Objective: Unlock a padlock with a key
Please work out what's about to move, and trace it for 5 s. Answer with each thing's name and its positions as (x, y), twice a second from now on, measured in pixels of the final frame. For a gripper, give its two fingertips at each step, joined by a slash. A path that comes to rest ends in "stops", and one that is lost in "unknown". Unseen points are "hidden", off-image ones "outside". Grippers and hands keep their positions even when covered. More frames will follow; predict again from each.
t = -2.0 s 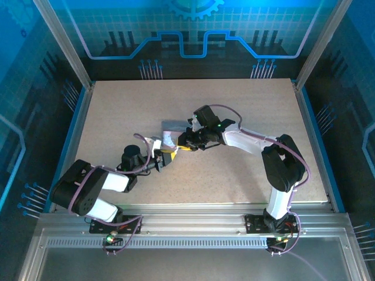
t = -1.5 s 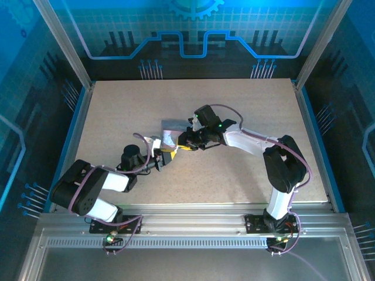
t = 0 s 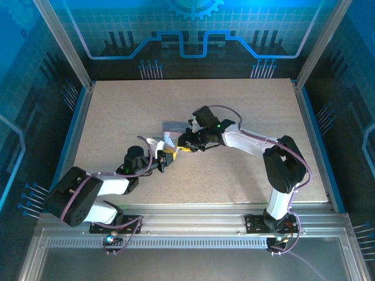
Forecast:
small blue padlock: (179, 147) (180, 148) (182, 149) (183, 151) (182, 154) stops
small silver key on a ring: (177, 151) (178, 151) (180, 152) (181, 156) (181, 159) (181, 161) stops
robot's left gripper: (174, 151)/(174, 151) (175, 151)/(175, 151) (178, 151)/(178, 151) (180, 157)/(180, 157) (180, 158)/(180, 158) (179, 160)/(179, 160) (179, 161)/(179, 161) (178, 161)/(178, 161) (177, 160)/(177, 160) (176, 159)/(180, 159) (172, 159)/(177, 159)
robot's right gripper: (178, 145)/(181, 147) (179, 146)/(181, 147) (181, 146)/(183, 148) (181, 151)/(186, 153) (182, 153)/(185, 154) (180, 154)/(187, 157) (180, 155)/(186, 158) (181, 155)/(181, 155) stops

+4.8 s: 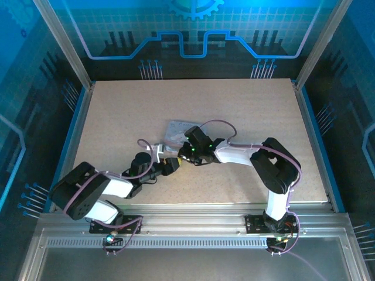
small silver key on a ring: (180, 162) (179, 163) (180, 163) (181, 163) (181, 164) (182, 166) (183, 166) (185, 167) (186, 167) hidden hidden
robot's left gripper: (172, 158)/(178, 158) (174, 163)/(178, 163) (177, 161)/(179, 161) (179, 161)/(179, 161) (172, 161)/(177, 161) (177, 159)/(180, 159) (179, 161)/(181, 161) stops
robot's right gripper: (181, 155)/(182, 155) (181, 154)/(182, 155) (181, 154)/(182, 155) (181, 154)/(182, 155) (182, 155)/(183, 156) (182, 155)/(184, 156) (183, 155)/(184, 156) (183, 156)/(184, 156) (186, 158)/(187, 158) (188, 158)/(189, 159) (185, 155)/(192, 159)

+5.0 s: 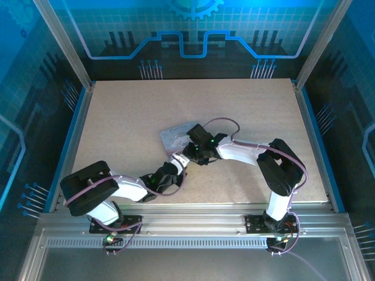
light blue cartoon tin box: (182, 139) (180, 139) (177, 138) (176, 138) (175, 138) (172, 138) (171, 138) (169, 139) (168, 139) (165, 139) (164, 139)
small blue padlock: hidden hidden (180, 156) (179, 156) (178, 156) (177, 156) (176, 156) (174, 157) (175, 157) (173, 157) (170, 156)
small silver key on a ring: hidden hidden (179, 164) (179, 163) (178, 163) (177, 163) (176, 162) (174, 163) (175, 163) (174, 163) (171, 161)
robot's left gripper: (181, 163)/(181, 163) (176, 162)/(176, 162) (176, 161)/(176, 161) (177, 161)/(177, 161) (176, 161)/(176, 161) (176, 161)/(176, 161) (174, 160)/(174, 160) (172, 161)/(172, 161) (175, 162)/(175, 162) (170, 160)/(175, 162) (163, 159)/(168, 158)
robot's right gripper: (185, 155)/(192, 159) (189, 149)/(199, 154) (188, 153)/(197, 158) (181, 155)/(189, 161) (175, 151)/(182, 155) (175, 151)/(181, 155) (177, 152)/(177, 153) (172, 152)/(179, 158) (175, 155)/(177, 156) (175, 154)/(175, 154) (174, 154)/(174, 154)

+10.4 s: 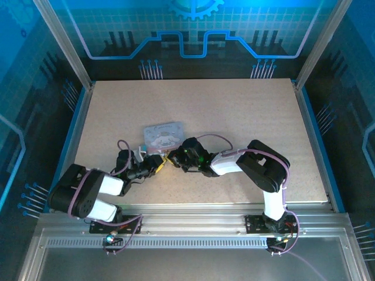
robot's left gripper: (162, 161)/(164, 158) (164, 159)/(164, 159) (166, 161)/(166, 161) (167, 165)/(167, 165) (167, 163)/(167, 163) (168, 165)/(168, 165) (167, 164)/(167, 164) (164, 164)/(169, 165) (163, 166)/(167, 166) (162, 166)/(165, 166) (163, 169)/(165, 168)
robot's right gripper: (168, 156)/(168, 156) (169, 155)/(169, 155) (173, 157)/(173, 157) (173, 159)/(173, 160) (173, 156)/(181, 163) (165, 157)/(174, 162) (170, 159)/(172, 160) stops

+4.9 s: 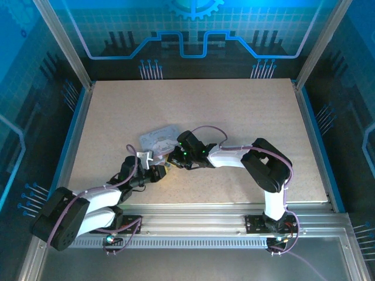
robot's right gripper: (169, 159)/(170, 160) (170, 159)/(170, 159) (168, 158)/(173, 162) (164, 158)/(172, 162) (162, 159)/(169, 162) (165, 161)/(165, 161) (168, 160)/(168, 160) (181, 160)/(182, 160) (179, 155)/(188, 160) (171, 161)/(180, 166) (169, 160)/(178, 166)

